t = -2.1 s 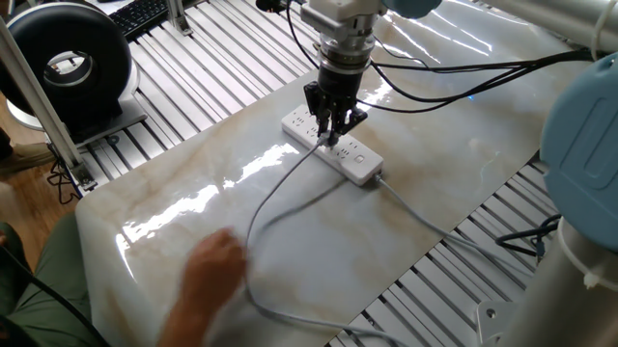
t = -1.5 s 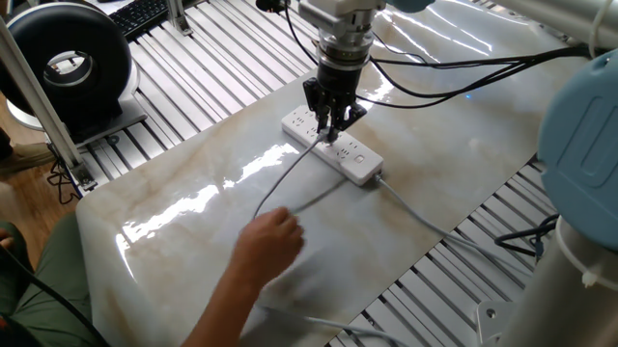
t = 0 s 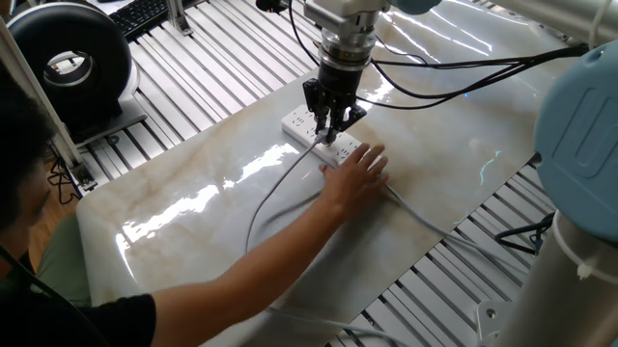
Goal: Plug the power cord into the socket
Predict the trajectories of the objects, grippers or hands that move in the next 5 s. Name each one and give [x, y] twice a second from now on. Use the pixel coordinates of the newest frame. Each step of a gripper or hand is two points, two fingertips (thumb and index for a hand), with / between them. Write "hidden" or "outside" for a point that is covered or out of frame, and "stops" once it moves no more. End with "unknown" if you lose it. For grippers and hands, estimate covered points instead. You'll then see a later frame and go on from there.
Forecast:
human hand on the right: [323, 167]/[366, 145] [334, 169]/[369, 149] stops

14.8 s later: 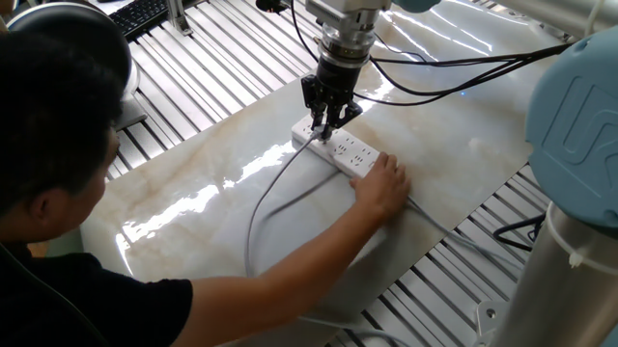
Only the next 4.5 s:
white power strip: [344, 151] [344, 150] [345, 148] [346, 147] [346, 145] [347, 145] stops
grey power cord plug: [321, 132] [322, 133] [322, 132] [323, 133] [324, 133] [324, 134] [329, 131] [331, 128] stops
human hand on the right: [351, 180]/[382, 152] [351, 179]/[383, 152] [352, 182]/[391, 155] [352, 182]/[395, 159] [352, 183]/[397, 165] [352, 183]/[399, 168] [351, 182]/[399, 169] [351, 182]/[398, 172] [342, 183]/[381, 175] [271, 201]/[298, 194]
human hand on the left: outside outside [12, 231]/[17, 241] [11, 231]/[17, 241] [10, 231]/[16, 240] [9, 230]/[14, 240] [9, 230]/[14, 239] [11, 228]/[17, 238] [21, 226]/[29, 237] [24, 225]/[34, 238]
gripper: [319, 135]/[319, 135] [319, 135]/[319, 135] [320, 134]/[320, 134] [321, 134]/[321, 134] [323, 135]/[322, 135] [324, 135]/[323, 135] [349, 140]/[317, 119] [355, 136]/[331, 119] [365, 134]/[362, 124] [354, 131]/[354, 130]

